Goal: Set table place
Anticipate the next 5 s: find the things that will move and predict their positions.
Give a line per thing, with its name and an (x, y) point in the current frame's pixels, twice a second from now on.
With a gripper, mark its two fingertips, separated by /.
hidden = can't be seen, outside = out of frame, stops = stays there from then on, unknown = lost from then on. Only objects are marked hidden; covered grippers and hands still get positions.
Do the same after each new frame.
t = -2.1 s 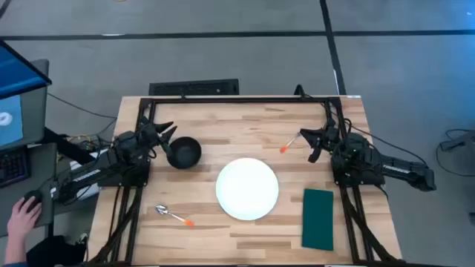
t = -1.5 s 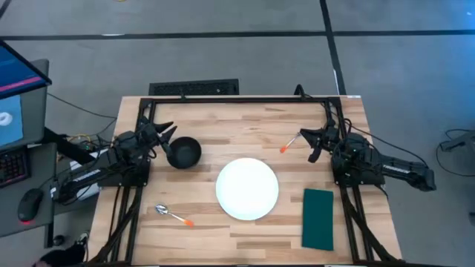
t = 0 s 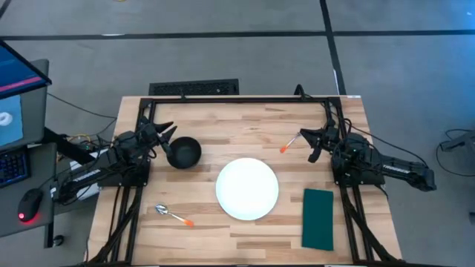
robot's left gripper: (174, 123)/(177, 127) (174, 123)/(177, 127) (174, 123)/(177, 127) (174, 123)/(177, 127) (174, 123)/(177, 127) (174, 123)/(177, 127) (174, 123)/(177, 126) (175, 122)/(178, 126) (176, 123)/(179, 127) (179, 127)/(181, 133) (180, 130)/(183, 139)

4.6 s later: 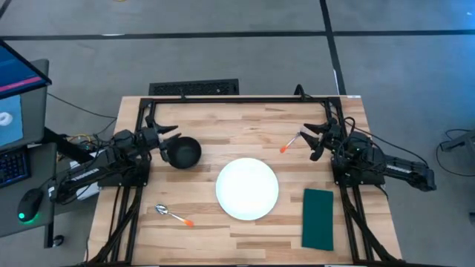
black bowl: (183, 153) (183, 153) (183, 153) (183, 153) (183, 153) (183, 153) (183, 152) (185, 152) (206, 155) (226, 158) (239, 170)
robot's left gripper: (179, 127)/(181, 133) (180, 130)/(183, 139) (171, 115)/(176, 122) (178, 114)/(184, 121) (176, 127)/(182, 134) (175, 135)/(180, 141) (175, 140)/(178, 145) (179, 143)/(179, 143) (206, 127)/(206, 127) (228, 140)/(228, 140) (243, 158)/(243, 158)

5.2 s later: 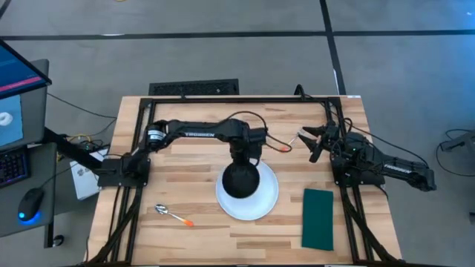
robot's left gripper: (242, 166)/(242, 166) (244, 170)/(244, 170) (242, 171)/(242, 171) (244, 174)/(244, 175) (246, 174)/(246, 175) (245, 174)/(245, 175) (244, 174)/(244, 175) (243, 172)/(244, 178) (241, 170)/(242, 180) (241, 165)/(243, 176) (246, 141)/(247, 154)

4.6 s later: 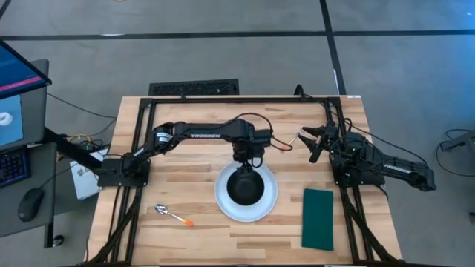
robot's left gripper: (241, 163)/(243, 174) (248, 133)/(249, 147) (240, 94)/(246, 110) (259, 85)/(265, 102) (221, 91)/(230, 105) (190, 116)/(197, 128) (179, 123)/(186, 134) (180, 124)/(187, 136) (182, 127)/(188, 139) (184, 132)/(189, 144) (184, 131)/(189, 144)
robot's right gripper: (299, 136)/(303, 128) (299, 136)/(303, 128) (299, 136)/(303, 128) (299, 136)/(303, 129) (298, 136)/(302, 129) (298, 136)/(302, 129) (303, 129)/(309, 126) (304, 127)/(312, 126) (294, 127)/(302, 130) (289, 127)/(296, 133) (289, 134)/(296, 140)

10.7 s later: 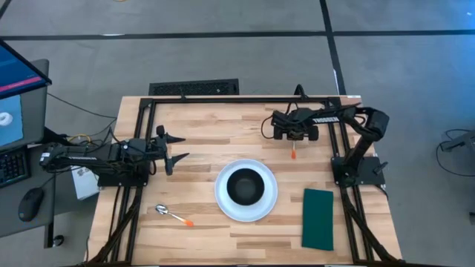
fork with orange handle: (294, 144) (288, 156) (286, 184) (287, 196) stops
robot's right gripper: (293, 138)/(294, 138) (286, 148)/(287, 148) (286, 175)/(287, 175) (286, 186)/(287, 186) (284, 187)/(286, 187) stops

